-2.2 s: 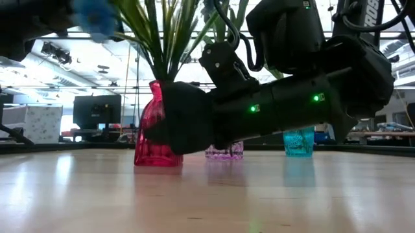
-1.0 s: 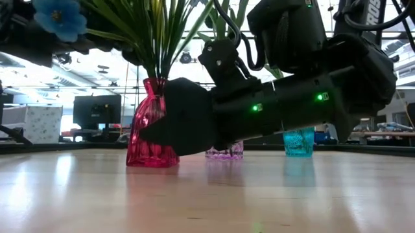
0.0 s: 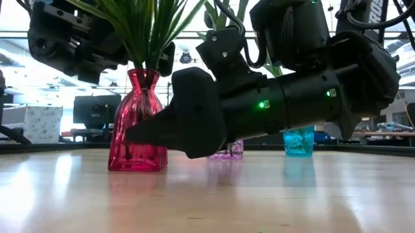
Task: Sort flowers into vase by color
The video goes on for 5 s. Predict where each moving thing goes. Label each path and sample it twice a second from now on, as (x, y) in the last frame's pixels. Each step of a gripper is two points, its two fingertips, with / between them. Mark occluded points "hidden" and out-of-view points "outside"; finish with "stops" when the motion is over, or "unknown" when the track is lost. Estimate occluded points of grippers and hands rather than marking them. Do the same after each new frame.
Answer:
robot's left gripper: (147, 20)/(144, 19) (136, 32)/(133, 31) (146, 31)/(143, 30) (151, 42)/(146, 40) (165, 48)/(129, 29) (152, 63)/(115, 48) (157, 64)/(127, 52) (149, 60)/(122, 48) (149, 60)/(127, 49) (134, 58)/(116, 48) (121, 54)/(103, 43)
robot's right gripper: (133, 133)/(154, 132) (130, 135)/(149, 134) (130, 136)/(149, 135) (131, 137)/(149, 135) (131, 137)/(150, 136) (131, 137)/(150, 136) (131, 135)/(150, 134) (135, 141)/(158, 139) (214, 97)/(222, 109) (278, 60)/(276, 81) (310, 35)/(301, 61)

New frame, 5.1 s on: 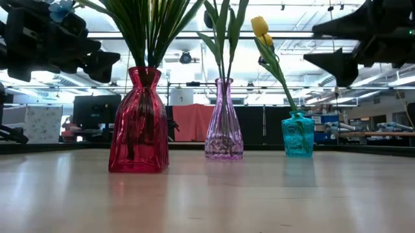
robot's left gripper: (120, 56)/(101, 45) (112, 55)/(95, 46) (105, 57)/(88, 48) (104, 53)/(86, 43) (109, 56)/(94, 46) (109, 50)/(94, 40) stops
robot's right gripper: (312, 31)/(303, 57) (321, 23)/(313, 48) (339, 12)/(329, 35) (336, 46)/(329, 62) (331, 52)/(328, 64) stops

